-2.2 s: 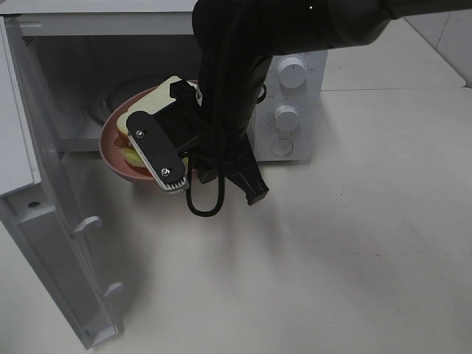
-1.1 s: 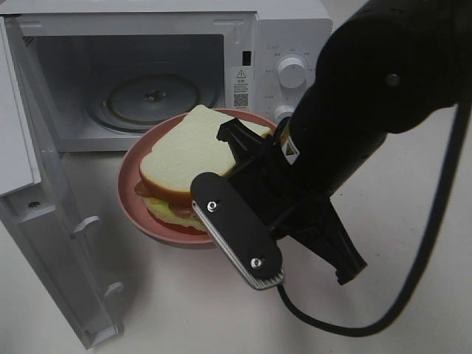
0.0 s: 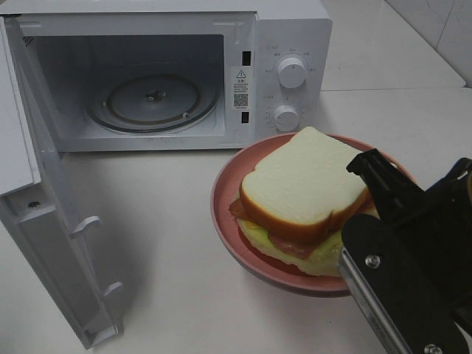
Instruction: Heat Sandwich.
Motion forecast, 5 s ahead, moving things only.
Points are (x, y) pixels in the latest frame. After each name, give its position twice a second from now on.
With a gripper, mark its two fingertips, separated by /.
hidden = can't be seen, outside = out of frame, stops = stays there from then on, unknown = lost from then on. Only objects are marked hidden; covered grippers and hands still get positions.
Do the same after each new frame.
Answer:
pink plate with sandwich: (315, 212) (379, 185) (440, 148) (459, 129) hidden hidden (468, 196) stops
right gripper: (395, 247)/(408, 273) (451, 215)/(465, 240) outside (465, 150)/(454, 173) outside (467, 174)/(461, 190) (455, 198)/(441, 209) (452, 191)/(426, 202) (462, 174)/(412, 185) (471, 162)/(423, 173) (471, 150)/(447, 160)

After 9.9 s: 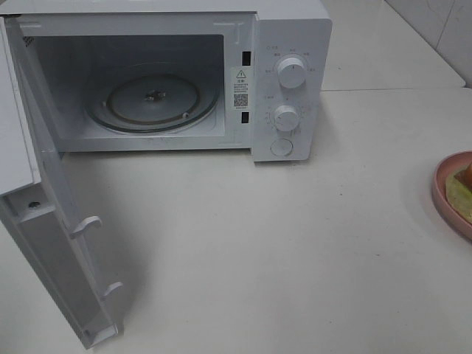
microwave door: (44, 184) (44, 184) (44, 184) (44, 184) (44, 184) (44, 184) (44, 184) (51, 179) (85, 152) (119, 126) (130, 104)
left gripper: outside outside outside outside outside outside outside outside outside (88, 111)/(93, 119) (131, 100)/(137, 106)

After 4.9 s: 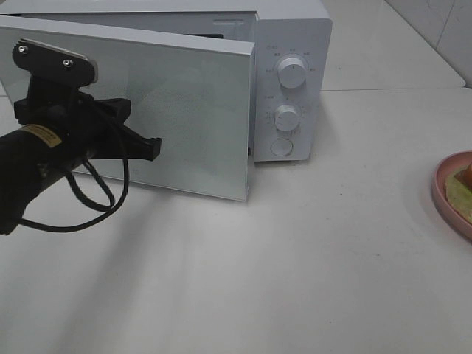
microwave door: (129, 106) (133, 96) (133, 96) (133, 96) (134, 94) stops
left gripper: (124, 102)/(130, 108) (162, 92)/(167, 98) (190, 89)/(196, 96) (192, 91)/(198, 98) (193, 89)/(199, 96) (195, 87)/(201, 95) (200, 88)/(206, 95) (198, 87)/(204, 95) (192, 91)/(198, 98) (206, 117)/(214, 125) (212, 135)/(223, 144)

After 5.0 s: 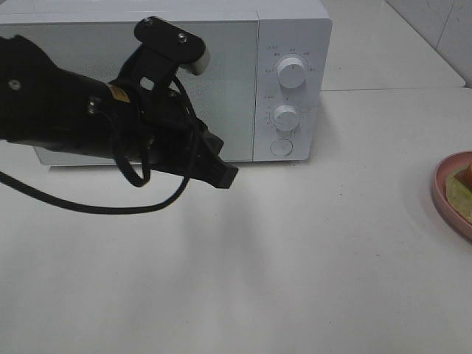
left gripper: (212, 135)/(223, 144) (112, 151)/(122, 162) (63, 148)/(73, 157) outside outside outside outside outside outside outside outside

